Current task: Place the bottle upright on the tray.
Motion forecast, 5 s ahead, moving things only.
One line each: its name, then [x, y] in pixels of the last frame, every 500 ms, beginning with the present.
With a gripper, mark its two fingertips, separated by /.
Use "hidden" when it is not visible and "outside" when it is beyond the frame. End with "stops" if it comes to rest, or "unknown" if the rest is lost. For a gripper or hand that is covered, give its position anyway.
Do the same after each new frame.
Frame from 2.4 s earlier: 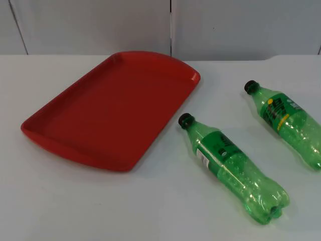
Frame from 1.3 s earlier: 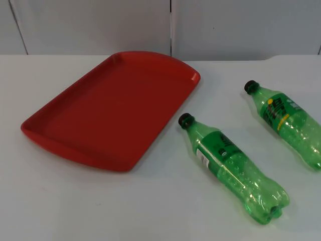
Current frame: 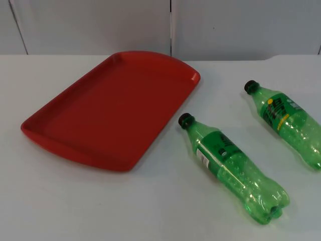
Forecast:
robot's left gripper: outside outside outside [50, 88]/[117, 92] [117, 137]/[183, 138] [152, 150]/[212, 133] [211, 143]/[267, 122] [193, 134]/[243, 118] [190, 143]/[235, 124] [198, 164]/[239, 144] [199, 165]/[240, 148]

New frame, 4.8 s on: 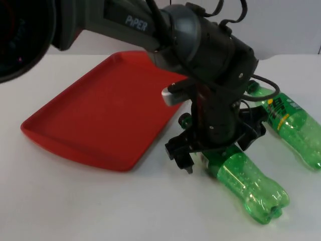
green plastic Sprite bottle: [235, 171] [235, 171] [235, 171] [230, 140] [225, 109] [220, 78] [171, 8] [133, 2] [110, 1] hidden hidden
robot's left gripper: [199, 166]/[240, 147] [196, 163]/[237, 147] [191, 162]/[232, 147] [205, 160]/[231, 150] [207, 145]/[233, 137] [191, 59]/[221, 50] outside outside outside outside outside

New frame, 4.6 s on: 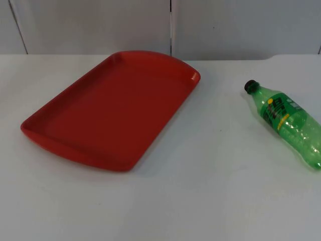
green plastic Sprite bottle: hidden hidden hidden hidden [68, 5] [73, 3] [87, 5] [102, 18] [122, 42] [125, 51] [121, 56]
robot's left gripper: outside outside outside outside outside outside outside outside [126, 7]/[138, 15] [133, 20]/[142, 35] [129, 26]/[136, 41]

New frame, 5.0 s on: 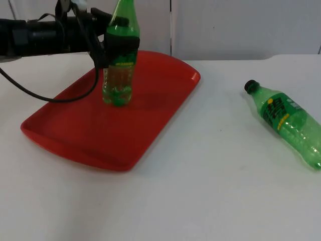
green plastic Sprite bottle: [121, 56] [121, 56] [123, 52] [122, 50] [121, 50] stops
robot's left gripper: [129, 26]/[136, 41] [129, 26]/[137, 41] [129, 25]/[137, 41] [129, 23]/[138, 42] [120, 21]/[132, 42] [117, 27]/[129, 45] [115, 27]/[126, 42] [112, 29]/[123, 44] [107, 22]/[118, 34] [91, 20]/[106, 31] outside

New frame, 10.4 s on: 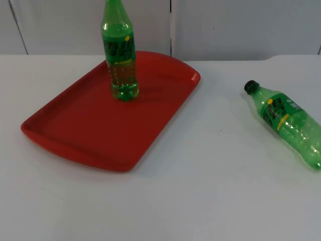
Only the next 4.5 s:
robot's right gripper: outside outside outside outside outside outside outside outside outside [304, 33]/outside

